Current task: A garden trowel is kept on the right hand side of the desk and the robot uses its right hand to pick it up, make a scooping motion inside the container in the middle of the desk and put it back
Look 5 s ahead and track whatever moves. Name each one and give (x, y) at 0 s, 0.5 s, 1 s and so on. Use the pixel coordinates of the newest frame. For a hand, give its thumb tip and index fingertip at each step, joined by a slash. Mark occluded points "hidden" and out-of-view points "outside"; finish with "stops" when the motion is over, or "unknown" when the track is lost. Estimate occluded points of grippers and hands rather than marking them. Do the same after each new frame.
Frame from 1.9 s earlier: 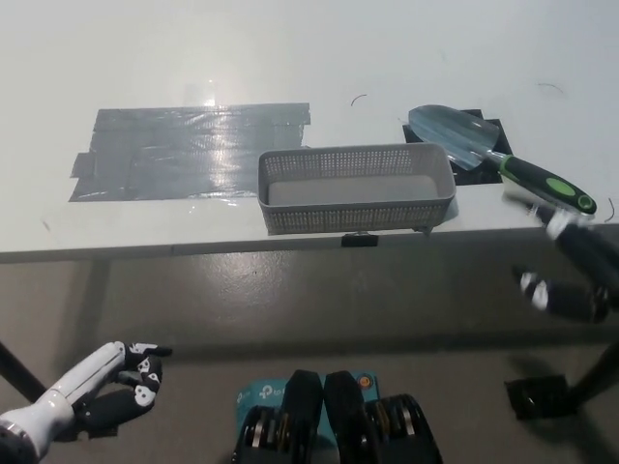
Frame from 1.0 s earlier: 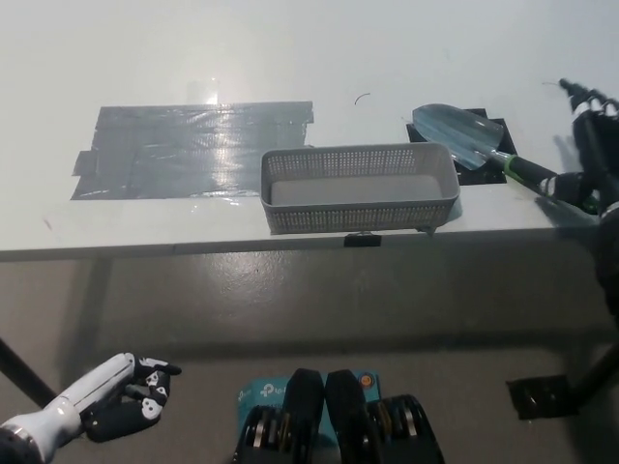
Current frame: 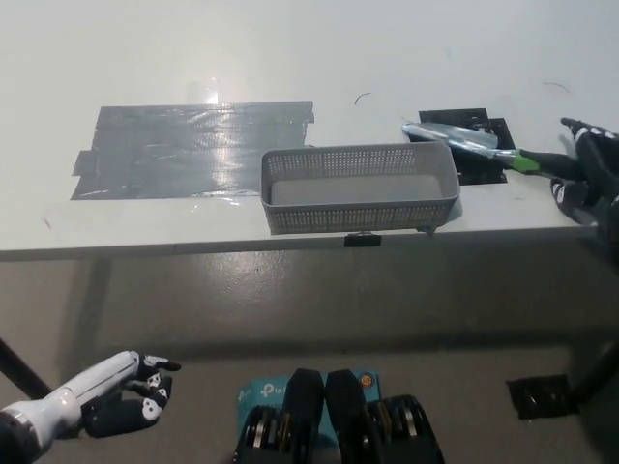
garden trowel with green and black handle: (502, 154) (498, 146) (502, 150) (502, 152) (500, 146) (498, 145) (511, 136) (525, 133) (554, 83) (501, 102) (519, 162)
left robot hand: (168, 377)/(181, 367) (174, 372)/(186, 359) (178, 364)/(189, 347) (180, 357)/(192, 338) (176, 353)/(188, 334) (176, 356)/(187, 337) (176, 363)/(187, 345) (175, 372)/(186, 356) (170, 379)/(181, 363) (164, 385)/(174, 370) (160, 373)/(169, 359)
right robot hand: (554, 180)/(562, 121) (535, 183)/(513, 143) (538, 180)/(519, 151) (537, 179)/(522, 157) (532, 175)/(525, 145) (538, 181)/(533, 144) (551, 181)/(544, 138) (575, 173)/(578, 138) (609, 118)/(612, 96) (586, 126)/(571, 124) (601, 165)/(586, 163)

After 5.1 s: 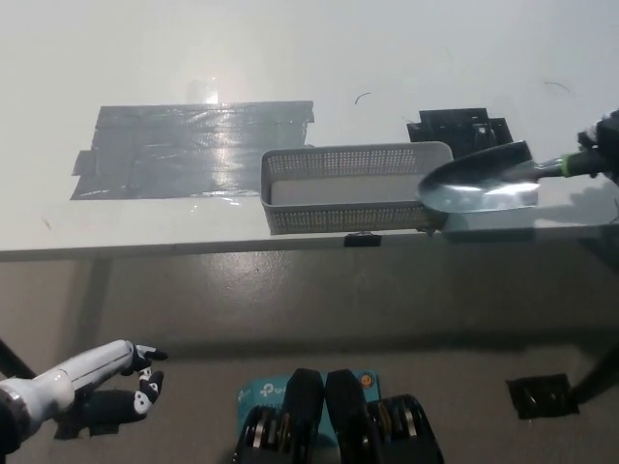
garden trowel with green and black handle: (522, 174) (505, 161) (493, 162) (502, 155) (436, 152) (419, 189) (399, 184) (387, 182) (392, 172) (358, 12) (384, 0)
left robot hand: (159, 371)/(168, 357) (163, 372)/(172, 357) (169, 362)/(177, 345) (178, 364)/(185, 348) (189, 359)/(196, 341) (196, 356)/(204, 338) (208, 362)/(216, 345) (220, 373)/(228, 356) (220, 391)/(227, 375) (213, 417)/(221, 402) (204, 426)/(211, 412)
right robot hand: (604, 173)/(589, 171) (584, 160)/(570, 161) (575, 160)/(563, 161) (575, 144)/(554, 140) (494, 132)/(466, 127) (476, 191)/(460, 180) (460, 204)/(451, 196) (449, 201)/(439, 190) (458, 179)/(445, 168) (449, 15)/(436, 3) (486, 2)/(475, 0)

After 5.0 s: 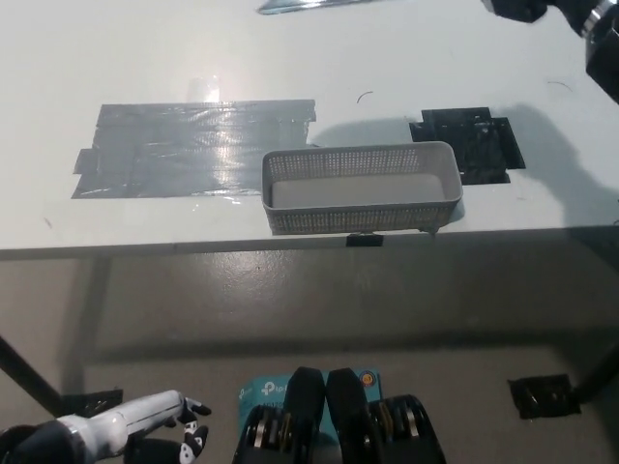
garden trowel with green and black handle: (384, 0) (515, 112) (557, 144) (530, 155) (502, 171) stops
left robot hand: (204, 426)/(211, 412) (198, 445)/(205, 430) (192, 450)/(200, 436) (187, 443)/(195, 428) (186, 437)/(194, 422) (185, 435)/(192, 420) (183, 435)/(189, 420) (183, 435)/(189, 420) (186, 438)/(193, 422) (193, 442)/(200, 427) (200, 442)/(208, 427)
right robot hand: (486, 2)/(475, 0) (577, 135)/(570, 120) (604, 174)/(599, 148) (564, 185)/(557, 138) (532, 204)/(528, 136) (555, 189)/(564, 108) (568, 157)/(580, 70) (543, 210)/(555, 133) (498, 373)/(494, 324) (510, 367)/(505, 316) (507, 359)/(499, 308)

